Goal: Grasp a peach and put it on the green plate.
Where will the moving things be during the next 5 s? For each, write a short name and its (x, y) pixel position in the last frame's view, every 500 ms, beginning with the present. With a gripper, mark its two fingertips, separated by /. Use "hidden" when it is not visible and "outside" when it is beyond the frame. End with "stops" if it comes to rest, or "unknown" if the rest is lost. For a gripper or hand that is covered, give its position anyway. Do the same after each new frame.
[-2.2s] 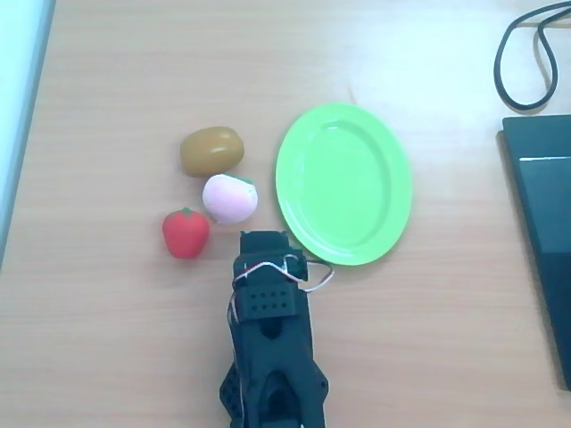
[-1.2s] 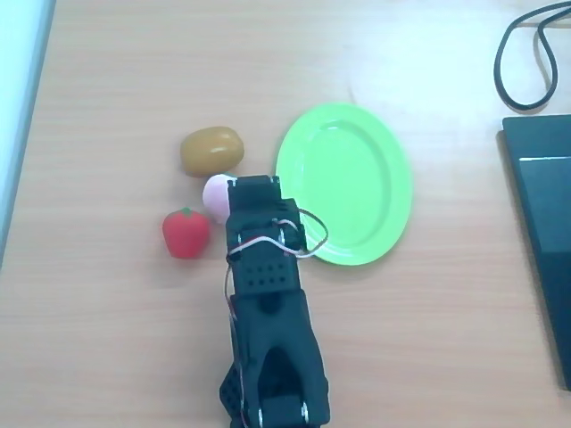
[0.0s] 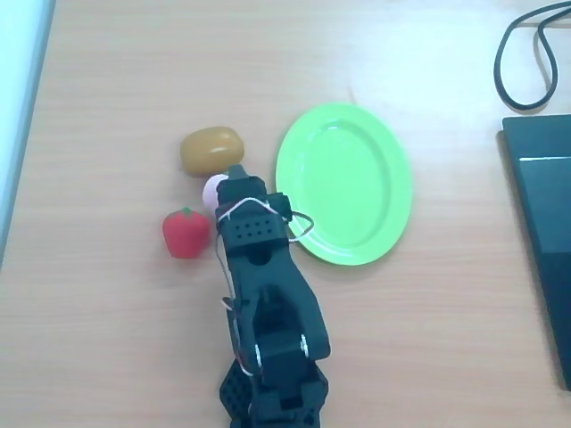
pink peach: (230, 199) (230, 198) (224, 196) (213, 193) (202, 191) (196, 189) (196, 188) (197, 188) (198, 176) (233, 154) (298, 153)
black robot gripper: (236, 166)/(245, 224) (236, 171)/(246, 227) (241, 173)/(249, 225) (238, 173)/(246, 222) (210, 161)/(228, 215) (190, 159)/(215, 213) (183, 168)/(211, 216) (188, 172)/(210, 212) (192, 162)/(210, 198) (229, 137)/(239, 177) (299, 132)/(295, 173)

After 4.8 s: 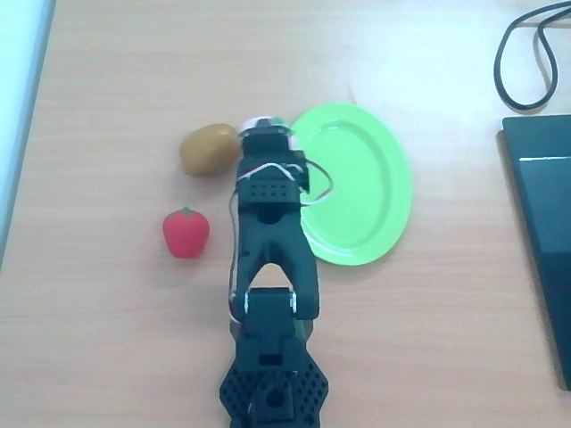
pink peach: (268, 141) (344, 171) (358, 169) (365, 161) (368, 152) (376, 142) stops
black robot gripper: (265, 120)/(267, 163) (350, 151)/(336, 188) (364, 147)/(348, 186) (369, 138)/(348, 184) (367, 128)/(346, 180) (367, 114)/(344, 172) (326, 133)/(312, 182) (272, 150)/(271, 190) (270, 195)/(270, 221) (268, 239)/(269, 253) (268, 259)/(269, 266)

